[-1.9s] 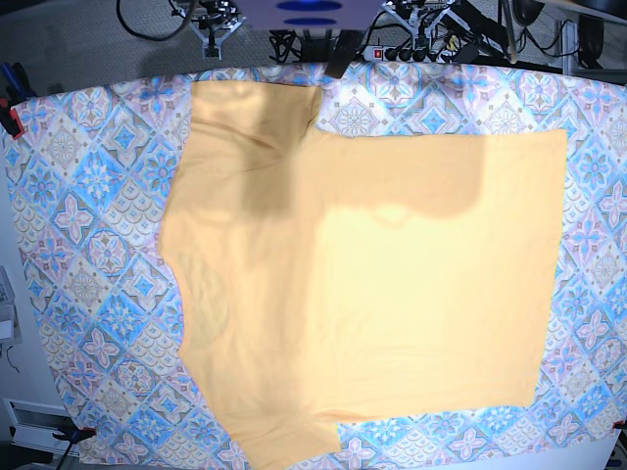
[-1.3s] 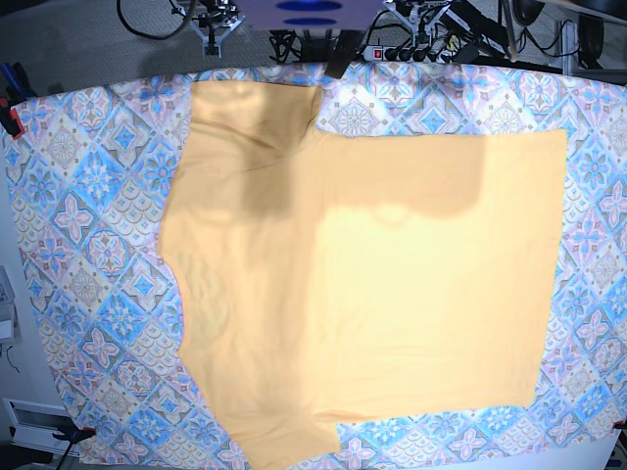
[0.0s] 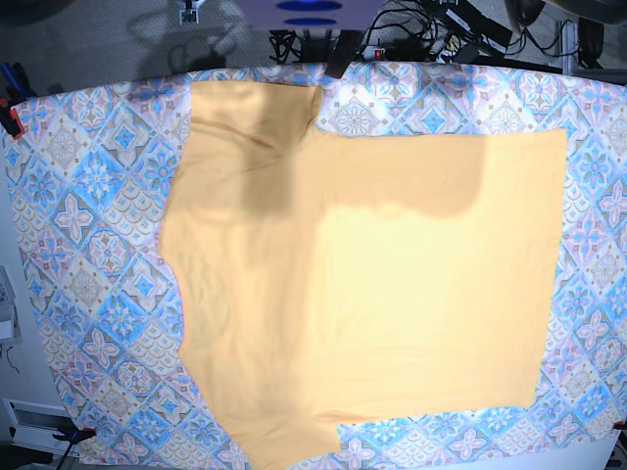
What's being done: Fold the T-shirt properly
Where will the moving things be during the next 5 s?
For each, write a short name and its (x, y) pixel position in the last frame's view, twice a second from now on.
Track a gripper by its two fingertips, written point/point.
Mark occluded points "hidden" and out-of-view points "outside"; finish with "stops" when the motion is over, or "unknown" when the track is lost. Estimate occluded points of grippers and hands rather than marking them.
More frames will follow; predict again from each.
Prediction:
robot's left gripper: outside outside outside outside (464, 8)/(464, 8) (448, 70)/(447, 70) (431, 73)/(431, 73) (428, 85)/(427, 85) (451, 76)/(451, 76) (529, 99)/(526, 99) (554, 129)/(541, 132)
robot's right gripper: outside (180, 0)/(180, 0) (169, 20)/(169, 20) (169, 26)/(168, 26) (170, 33)/(169, 33) (170, 39)/(170, 39) (170, 43)/(170, 43) (169, 50)/(168, 50) (169, 81)/(169, 81) (207, 89)/(207, 89) (210, 92)/(210, 93)

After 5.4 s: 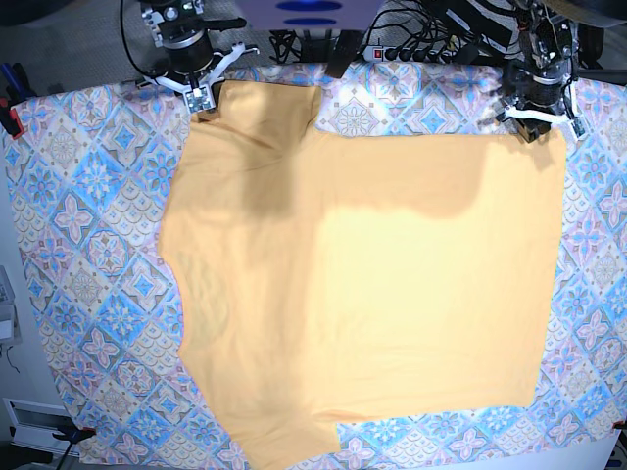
robot's left gripper: (536, 130)/(525, 136) (542, 122)/(532, 133) (545, 138)/(536, 150) (528, 123)/(523, 132) (541, 103)/(538, 114) (546, 126)/(543, 138) (537, 135)/(536, 135) (526, 129)/(526, 129) stops
robot's right gripper: (210, 100)/(209, 100) (209, 98)/(209, 98) (209, 98)/(209, 98) (209, 98)/(208, 98) (210, 98)/(209, 98) (209, 97)/(209, 97) (209, 96)/(209, 96) (202, 94)/(191, 97) (206, 96)/(193, 97) (206, 95)/(199, 96) (199, 82)/(198, 82)

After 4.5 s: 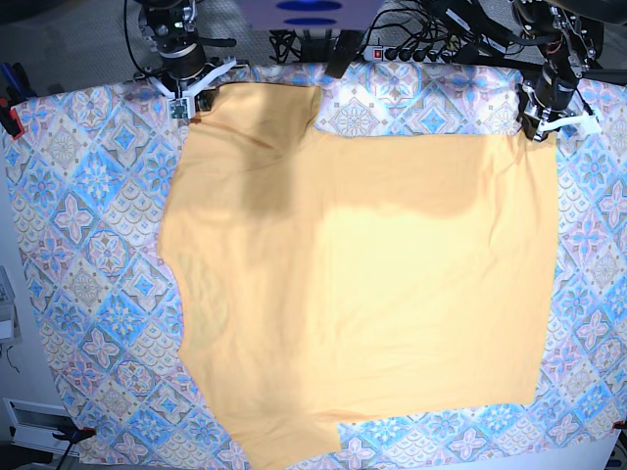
yellow T-shirt: (351, 267) (350, 267) (342, 260) (328, 248) (325, 252) (324, 260) (323, 269) (324, 273) stops
robot's left gripper: (526, 128)/(526, 129) (526, 128)/(526, 129) (522, 125)/(522, 126) (508, 111)/(508, 111) (499, 89)/(498, 90) (507, 128)/(506, 129) (512, 195)/(512, 195) (505, 220)/(505, 221) (504, 226)/(504, 226) (503, 217)/(503, 217) (511, 205)/(504, 214)
robot's right gripper: (206, 95)/(199, 96) (199, 82)/(198, 82) (174, 85)/(173, 85) (148, 68)/(147, 68) (115, 63)/(115, 63) (114, 99)/(113, 99) (117, 180)/(116, 180) (152, 237)/(151, 237) (151, 258)/(150, 258) (169, 287)/(168, 287) (178, 276)/(167, 276)

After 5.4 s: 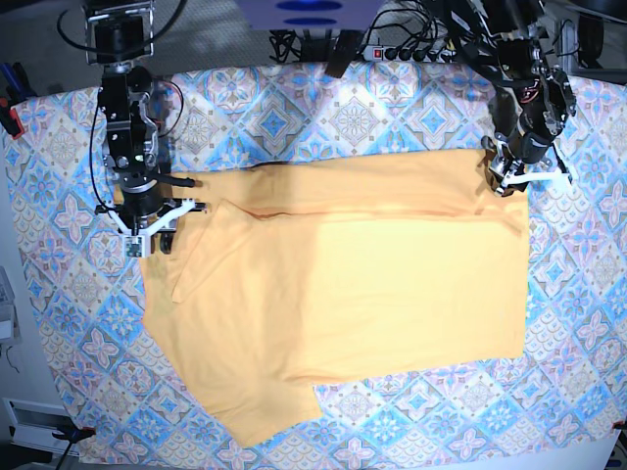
robot's left gripper: (504, 180)/(495, 193) (489, 140)/(479, 165) (497, 153)/(488, 179) (489, 164)/(487, 171) (485, 165)/(485, 166) stops
robot's right gripper: (173, 244)/(160, 243) (159, 210)/(146, 209) (162, 207)/(149, 207) (163, 187)/(149, 187) (172, 195)/(159, 191) (143, 176)/(132, 169) (146, 190)/(136, 182) (132, 171)/(119, 165) (141, 171)/(127, 179) (138, 176)/(131, 186) (141, 182)/(134, 193)

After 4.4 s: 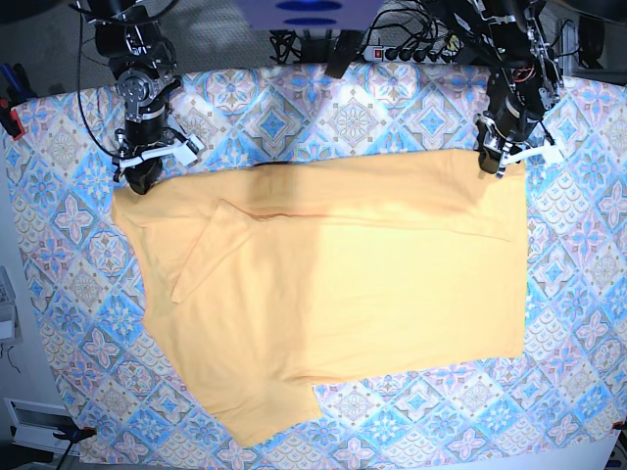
robot's right gripper: (138, 174)/(130, 184) (141, 181)/(134, 191) (136, 178)/(129, 188) (122, 174)/(118, 187) (146, 186)/(145, 200) (148, 192)/(147, 206) (135, 206)/(123, 218) (117, 217)/(104, 213) (137, 198)/(128, 191) (140, 187)/(132, 178) (145, 187)/(138, 177)

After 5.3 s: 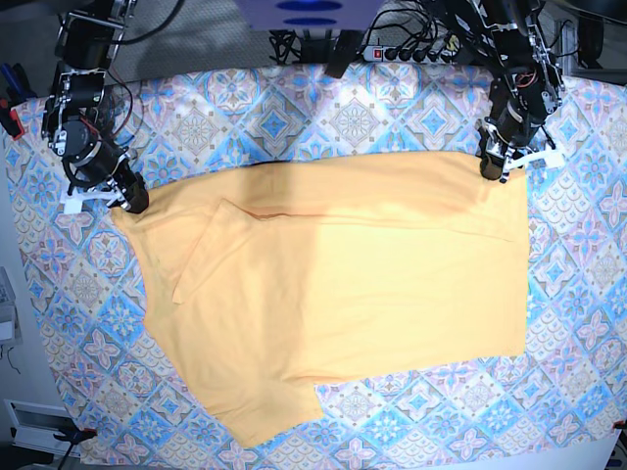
yellow T-shirt: (325, 277) (325, 277) (325, 277) (325, 277) (325, 277) (325, 277) (325, 277) (317, 272) (312, 245) (306, 214) (302, 203)
robot's left gripper: (483, 166)/(483, 167) (483, 166)/(483, 167) (483, 166)/(483, 167) (483, 166)/(482, 167) (483, 166)/(483, 167) (483, 166)/(483, 167) (483, 166)/(483, 167) (482, 166)/(482, 167) (482, 129)/(482, 130) (483, 93)/(483, 94) (476, 81)/(476, 82)
robot's right gripper: (153, 200)/(147, 190) (152, 195)/(151, 194) (133, 167)/(133, 167) (122, 177)/(117, 165) (137, 191)/(126, 169) (147, 206)/(134, 176) (152, 209)/(143, 187) (151, 177)/(150, 176) (132, 146)/(132, 146) (123, 114)/(122, 114) (118, 100)/(118, 99)

